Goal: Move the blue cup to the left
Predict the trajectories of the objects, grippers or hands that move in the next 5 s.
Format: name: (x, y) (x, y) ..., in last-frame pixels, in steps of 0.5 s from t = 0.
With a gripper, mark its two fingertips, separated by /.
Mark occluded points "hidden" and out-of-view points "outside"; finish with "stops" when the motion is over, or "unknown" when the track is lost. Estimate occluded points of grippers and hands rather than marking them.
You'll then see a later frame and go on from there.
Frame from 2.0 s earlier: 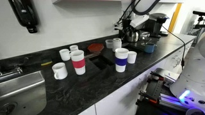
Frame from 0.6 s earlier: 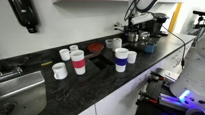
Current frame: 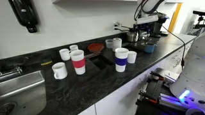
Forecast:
black robot gripper: (136, 36)/(147, 36) (140, 35)/(151, 36) (144, 35)/(155, 36) (146, 36)/(156, 37) (148, 37)/(158, 38) (149, 38)/(158, 40) (150, 40)/(157, 41) (151, 41)/(158, 43) (153, 43)/(159, 45) (154, 44)/(160, 46) (154, 46)/(158, 47)

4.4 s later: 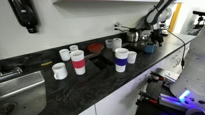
blue cup: (150, 48) (150, 47) (149, 47) (149, 47) (148, 45) (145, 40) (142, 36) (140, 35) (139, 36) (135, 35) (125, 35)
black robot gripper: (154, 44)/(160, 46) (154, 45)/(159, 47) (154, 47)/(157, 48) (154, 47)/(156, 48) (153, 45)/(155, 46) (150, 40)/(152, 41) (146, 36)/(148, 36) (143, 35)/(145, 35) (142, 35)/(144, 35) (137, 34)/(139, 35) (126, 33)/(128, 33)

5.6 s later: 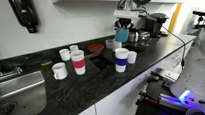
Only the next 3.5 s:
blue cup: (122, 35) (119, 36) (114, 42) (109, 48) (108, 51) (106, 57) (104, 65) (105, 70)
black robot gripper: (123, 33)/(125, 34) (120, 34)/(122, 34) (115, 39)/(117, 39) (109, 44)/(111, 45) (108, 47)/(110, 47) (106, 53)/(109, 53) (104, 60)/(106, 60) (104, 66)/(106, 66)

